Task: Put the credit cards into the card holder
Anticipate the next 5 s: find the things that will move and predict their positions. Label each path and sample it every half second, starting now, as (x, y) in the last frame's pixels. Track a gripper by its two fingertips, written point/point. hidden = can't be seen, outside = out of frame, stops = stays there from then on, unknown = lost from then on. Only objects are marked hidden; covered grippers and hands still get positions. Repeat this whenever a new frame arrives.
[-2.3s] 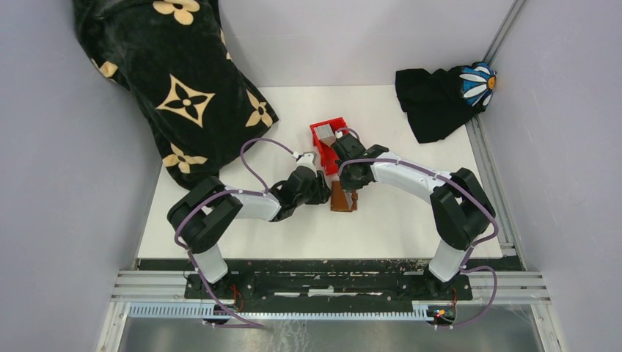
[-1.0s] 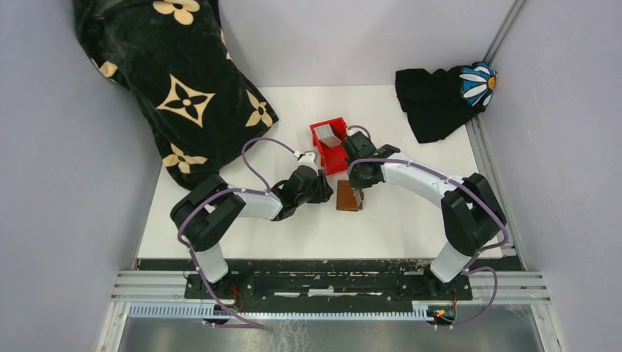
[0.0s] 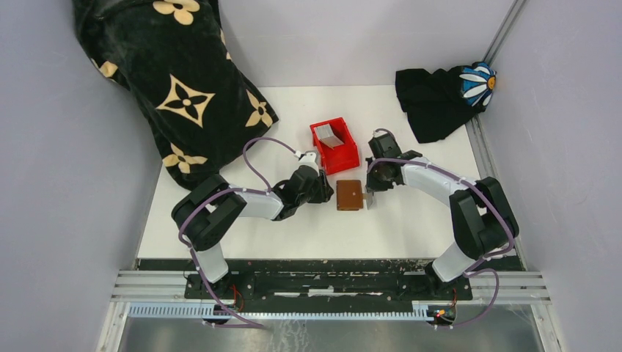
silver credit card: (369, 198) (365, 196) (364, 195) (363, 192) (361, 191) stops

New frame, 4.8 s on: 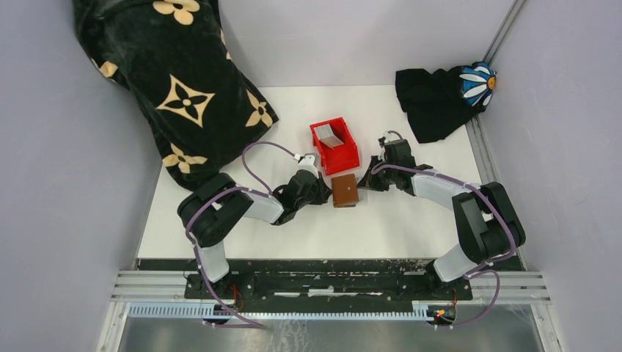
silver credit card: (361, 189) (359, 185) (355, 183) (347, 182) (354, 185) (347, 184) (341, 185) stops
robot's left gripper: (330, 191)/(331, 191) (330, 191)/(331, 191) (332, 192)/(332, 192) (332, 193)/(333, 193) (333, 192)/(334, 192) (334, 192)/(334, 192) (335, 191)/(335, 191) (332, 193)/(332, 193) (313, 196)/(314, 196) (306, 196)/(308, 196) (319, 191)/(321, 191)
robot's right gripper: (358, 186)/(358, 186) (357, 184)/(357, 184) (353, 179)/(353, 179) (343, 180)/(343, 180) (351, 183)/(351, 183) (344, 183)/(344, 183) (338, 184)/(338, 184) (342, 187)/(342, 187) stops

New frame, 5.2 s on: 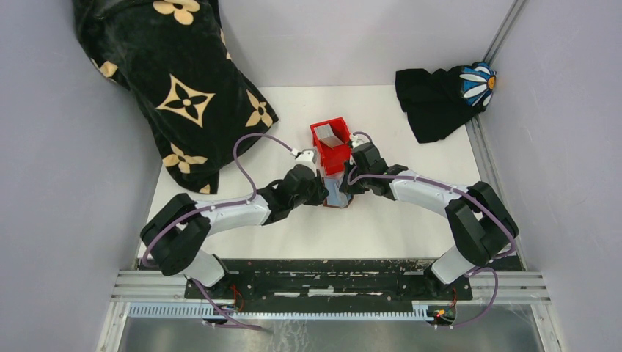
brown leather card holder: (336, 191) (344, 191) (351, 191) (356, 190) (361, 189) (363, 188) (366, 188) (368, 187) (373, 187) (386, 187) (396, 188)
silver credit card: (344, 189) (344, 189) (344, 189) (350, 190) (355, 192) (357, 192) (360, 192) (364, 191) (369, 191) (380, 192) (386, 192)
robot's left gripper: (326, 192)/(327, 192) (329, 198)/(330, 198) (330, 194)/(331, 194) (338, 193)/(340, 193) (346, 191)/(347, 191) (348, 192)/(350, 192) stops
robot's right gripper: (341, 189)/(341, 189) (340, 188)/(340, 188) (343, 188)/(343, 188) (353, 185)/(353, 185) (355, 184)/(355, 184) (355, 185)/(355, 185) (358, 183)/(358, 183) (366, 182)/(366, 182) (375, 180)/(375, 180) (388, 177)/(388, 177) (385, 181)/(385, 181)

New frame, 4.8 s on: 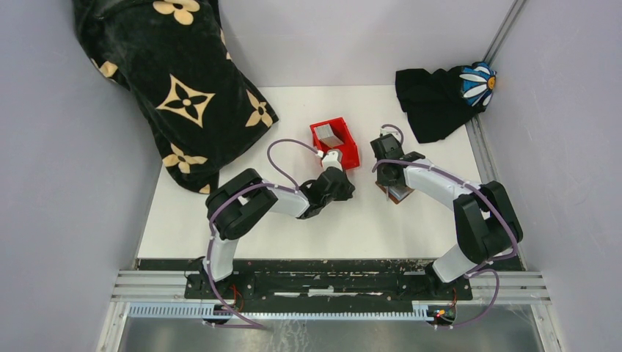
silver credit card: (387, 193) (381, 191) (362, 191) (351, 193) (343, 195) (337, 196) (334, 195) (330, 194) (327, 193) stops
robot's left gripper: (353, 188)/(353, 188) (348, 192)/(348, 192) (335, 200)/(338, 199) (327, 200)/(337, 199) (334, 202)/(338, 198) (336, 198)/(338, 196) (336, 195)/(336, 195) (329, 197)/(329, 197) (324, 191)/(324, 191) stops
robot's right gripper: (386, 181)/(386, 181) (384, 179)/(384, 179) (358, 186)/(358, 186) (350, 190)/(350, 190) (342, 192)/(342, 192) (337, 193)/(337, 193) (337, 192)/(340, 194) (346, 182)/(356, 184) (379, 183)/(396, 183) (378, 179)/(396, 175) (381, 187)/(398, 181)

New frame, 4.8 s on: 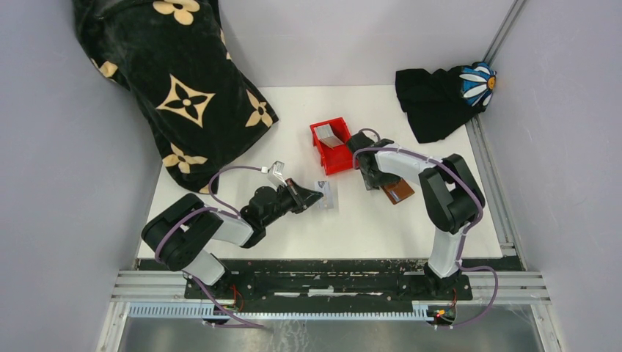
brown leather card holder: (397, 189) (403, 188) (399, 192) (359, 201) (322, 209) stops
silver credit card: (324, 194) (323, 194) (321, 189) (315, 188) (310, 188) (314, 191) (318, 193) (322, 194) (322, 192) stops
robot's left gripper: (322, 193)/(322, 193) (321, 192)/(321, 192) (319, 189)/(319, 189) (310, 183)/(310, 183) (307, 188)/(307, 188) (310, 189)/(310, 189) (316, 192)/(316, 192) (321, 192)/(321, 192) (321, 190)/(321, 190) (321, 186)/(321, 186) (322, 184)/(322, 184)
robot's right gripper: (380, 187)/(397, 182) (391, 185)/(398, 183) (393, 186)/(393, 186) (349, 181)/(349, 181) (334, 201)/(334, 201) (335, 188)/(340, 190) (330, 186)/(334, 187) (326, 188)/(330, 189) (327, 188)/(328, 189) (325, 184)/(326, 185) (324, 184)/(325, 185)

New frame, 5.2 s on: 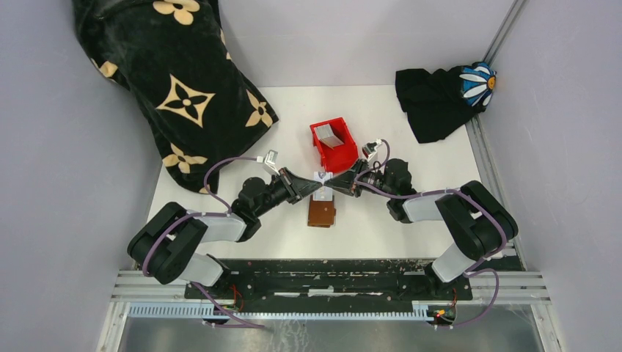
silver credit card: (323, 187) (333, 194) (342, 205) (343, 209) (342, 208) (341, 207) (341, 206) (339, 207) (336, 207) (332, 206) (329, 205)
robot's left gripper: (321, 185)/(321, 184) (308, 194)/(311, 192) (304, 203)/(304, 203) (305, 208)/(305, 208) (308, 208)/(308, 208) (309, 208)/(309, 208) (310, 208)/(310, 208) (312, 208)/(312, 208) (315, 208)/(315, 208) (319, 209)/(319, 209) (320, 210)/(320, 210)
robot's right gripper: (324, 185)/(324, 185) (335, 192)/(335, 192) (343, 202)/(343, 202) (343, 206)/(343, 206) (340, 203)/(340, 203) (339, 203)/(339, 203) (339, 204)/(339, 204) (337, 204)/(337, 204) (330, 206)/(330, 206) stops

